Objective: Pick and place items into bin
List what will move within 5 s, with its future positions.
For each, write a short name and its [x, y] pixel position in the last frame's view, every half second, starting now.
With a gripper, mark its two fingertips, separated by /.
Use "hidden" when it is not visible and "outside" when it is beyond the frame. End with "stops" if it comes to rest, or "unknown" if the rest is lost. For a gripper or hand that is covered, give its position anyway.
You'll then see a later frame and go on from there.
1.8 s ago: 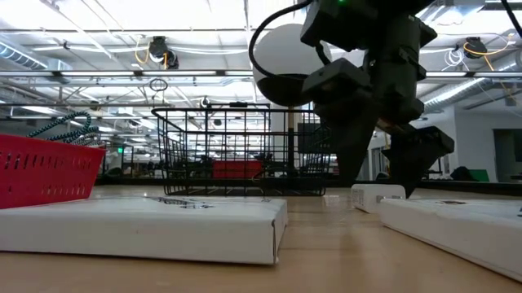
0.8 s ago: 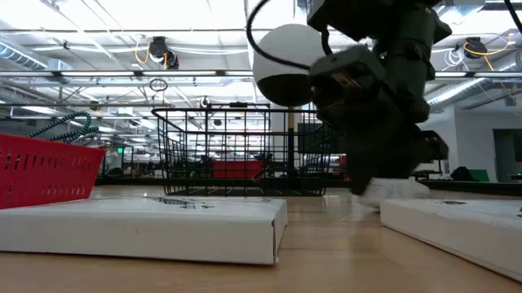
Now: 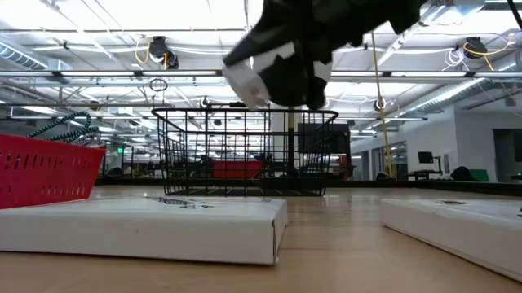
white USB wall charger: [247, 84] [249, 34] [254, 63] [243, 92] [251, 138] [258, 176] [259, 184] stops
robot's right gripper: [226, 61]/[235, 83] [240, 15]/[248, 31] [246, 50]/[254, 58] [232, 85]/[240, 89] [235, 141]/[243, 143] [245, 178]/[252, 178] [243, 186]/[251, 187] [234, 158]/[244, 160] [199, 68]/[208, 77] [52, 1]/[95, 43] outside/[50, 68]

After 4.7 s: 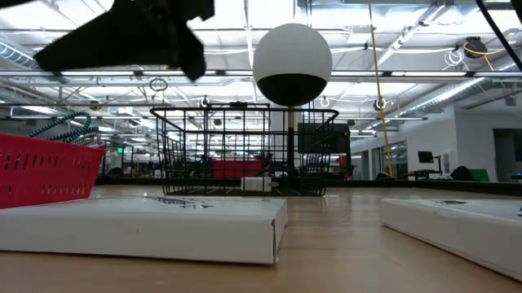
white power adapter: hidden hidden hidden hidden hidden [0, 200] [11, 179] [120, 30] [174, 37] [228, 45] [226, 97]
flat white cardboard box: [139, 225] [139, 225] [139, 225] [139, 225] [139, 225] [139, 225] [153, 225] stops
robot's left gripper: outside outside [10, 45]/outside outside outside [8, 204]/outside [31, 183]/outside [152, 35]/[120, 2] [218, 43]/[220, 25] [231, 50]/[237, 38] [246, 107]/[253, 100]
robot's right gripper: outside/[37, 59] [94, 55]/[136, 97] [247, 88]/[258, 107] [269, 95]/[279, 110] [270, 96]/[279, 109] [270, 96]/[279, 109] [269, 96]/[279, 108] [277, 23]/[285, 50] outside outside outside

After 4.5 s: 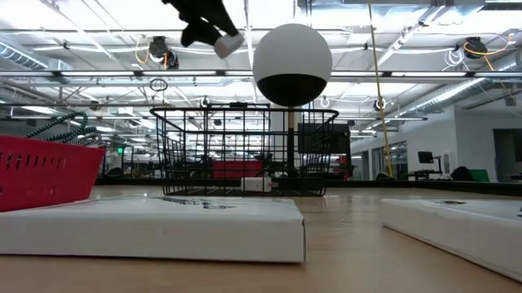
white power adapter: [228, 45] [226, 97] [224, 149] [220, 183] stops
robot's left gripper: [231, 50]/[237, 38] [246, 107]/[253, 100] [241, 156]/[246, 152] [244, 168]/[248, 166] [239, 132]/[240, 130] [229, 20]/[229, 10] outside outside outside [401, 88]/[402, 86] [387, 135]/[387, 135]
robot's right gripper: outside outside outside outside outside outside [350, 14]/[350, 26] [378, 53]/[378, 55] outside outside outside

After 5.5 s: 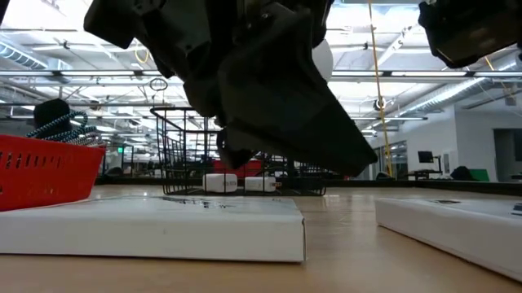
flat white cardboard box: [153, 225] [178, 220] [204, 215] [195, 215] [164, 218] [133, 221] stops
flat white cardboard box: [475, 230] [479, 231] [484, 232] [476, 232] [460, 232] [443, 232] [437, 235] [431, 237] [422, 241] [424, 233] [428, 226]
robot's left gripper: [367, 163]/[367, 162] [351, 197]/[352, 196] [368, 244]/[368, 244] [385, 249]/[386, 249] [336, 263]/[338, 262] [314, 211]/[315, 208] [322, 196]/[324, 191] [350, 54]/[352, 38] [309, 107]/[310, 96] [308, 112]/[309, 101] [305, 115]/[305, 105]
robot's right gripper: outside outside outside outside [468, 226]/[468, 226] [441, 193]/[441, 193] [452, 150]/[458, 163] [466, 225]/[481, 238] [495, 272]/[504, 279] [460, 208]/[460, 208] [429, 68]/[429, 68]

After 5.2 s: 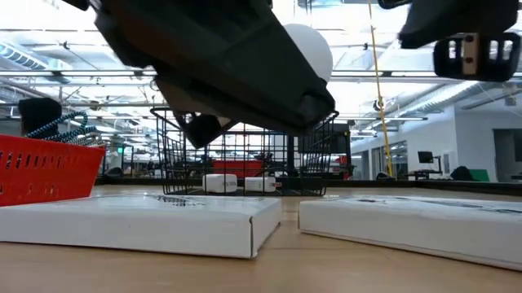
flat white cardboard box: [133, 221] [133, 221] [133, 221] [133, 221] [132, 217] [131, 214] [131, 214] [131, 214] [126, 216] [122, 217] [118, 218]
flat white cardboard box: [428, 226] [428, 226] [428, 226] [428, 226] [444, 225] [458, 224] [464, 224] [470, 225] [451, 220] [437, 215] [443, 210]
robot's left gripper: [314, 122]/[316, 113] [327, 124]/[328, 117] [255, 161]/[252, 154] [337, 140]/[339, 134] [351, 231]/[351, 231] [361, 215]/[362, 215] [362, 219]/[362, 219] [364, 218]/[366, 216] [368, 215]/[370, 212] [362, 221]/[364, 219] [354, 229]/[356, 226]
robot's right gripper: [407, 33]/[407, 34] outside outside/[420, 48] [488, 132]/[487, 155] [495, 146]/[494, 148] [509, 208]/[509, 208] [505, 165]/[505, 165] outside [447, 202]/[447, 202] [462, 191]/[462, 191] [464, 166]/[464, 166]

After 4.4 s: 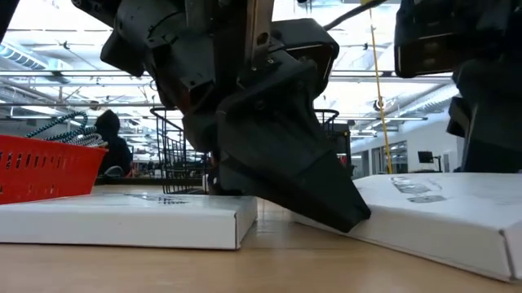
flat white cardboard box: [122, 217] [119, 218] [116, 218] stops
flat white cardboard box: [436, 216] [442, 211] [448, 205] [457, 199] [488, 216] [497, 232] [449, 225] [400, 218] [394, 218] [381, 217] [365, 215]
robot's left gripper: [363, 220]/[364, 218] [356, 227]/[357, 225] [354, 228]/[354, 228] [360, 224]/[360, 224] [400, 177]/[404, 173] [393, 186]/[397, 180] [396, 182]/[399, 176] [400, 176]/[403, 171] [299, 173]/[299, 172] [305, 211]/[305, 210] [310, 213]/[310, 213]
robot's right gripper: [457, 192]/[457, 192] [461, 173]/[461, 173] [447, 151]/[447, 151] [399, 89]/[399, 89] [404, 121]/[404, 121] outside [520, 252]/[520, 252] [422, 152]/[422, 152] outside [452, 229]/[452, 229] [404, 207]/[404, 207]

